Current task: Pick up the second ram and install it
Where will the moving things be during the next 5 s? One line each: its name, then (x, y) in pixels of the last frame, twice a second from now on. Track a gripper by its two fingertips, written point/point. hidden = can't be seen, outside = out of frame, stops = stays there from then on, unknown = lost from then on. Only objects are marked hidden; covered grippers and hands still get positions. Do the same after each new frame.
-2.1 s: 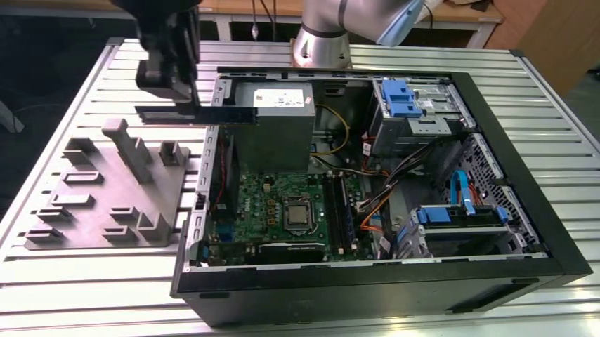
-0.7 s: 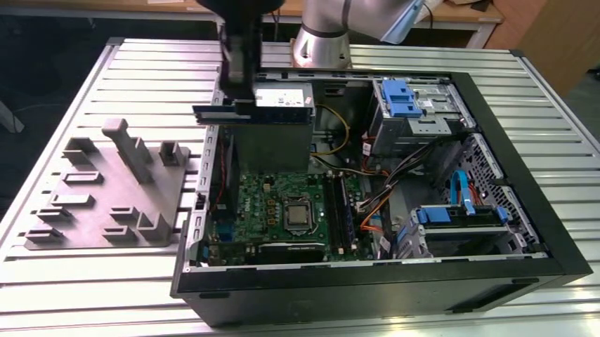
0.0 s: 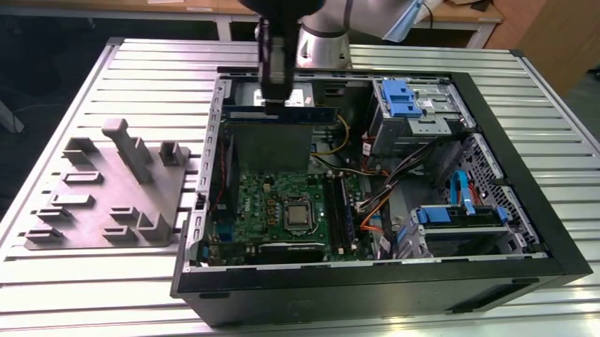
dark blue RAM stick: (279, 115) (298, 115) (307, 115) (309, 115) (309, 120) (309, 125) (308, 131) (307, 136) (307, 140) (307, 145) (307, 150)
gripper: (274, 118)/(274, 118) (294, 117)/(294, 118) (303, 117)/(303, 118) (303, 118)/(303, 118) (303, 122)/(303, 123) (303, 127)/(303, 128) (303, 132)/(303, 133) (303, 137)/(303, 138) (303, 142)/(303, 143) (303, 147)/(303, 148) (303, 151)/(303, 152)

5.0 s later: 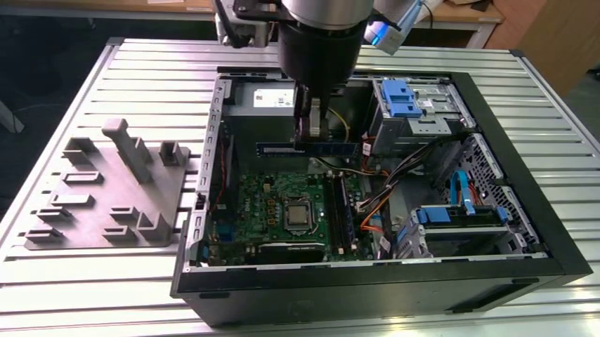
dark blue RAM stick: (307, 150) (307, 154) (307, 159) (306, 162) (306, 165) stops
gripper: (303, 151)/(303, 152) (302, 156)/(302, 156) (302, 160)/(302, 161) (302, 163)/(302, 164) (302, 166)/(302, 167) stops

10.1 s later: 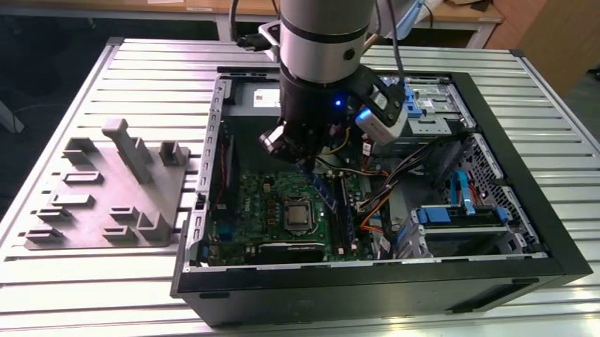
dark blue RAM stick: (308, 172) (309, 172) (309, 172) (309, 172) (310, 173) (310, 173) (311, 173) (313, 174) (320, 176) (325, 178) (328, 182)
gripper: (307, 171)/(307, 171) (308, 171)/(307, 171) (308, 171)/(308, 172) (309, 172)/(308, 172) (310, 172)/(309, 173) (310, 173)/(309, 173) (310, 173)/(309, 173) (313, 173)/(313, 173) (320, 174)/(319, 174) (325, 176)/(324, 176) (327, 177)/(326, 177)

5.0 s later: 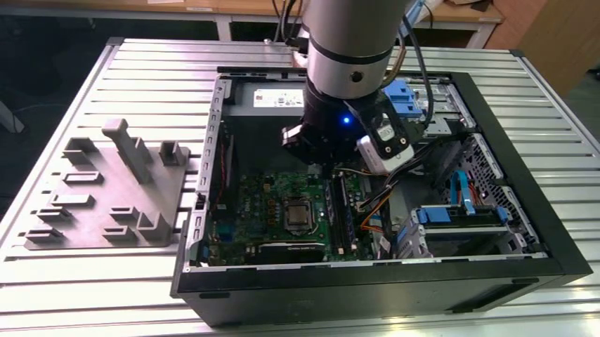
dark blue RAM stick: (328, 182) (329, 184) (331, 187) (332, 191) (333, 196) (337, 199) (343, 200) (343, 201) stops
gripper: (327, 177)/(326, 177) (328, 178)/(327, 178) (330, 179)/(329, 179) (331, 182)/(330, 182) (332, 185)/(331, 185) (340, 188)/(339, 188) stops

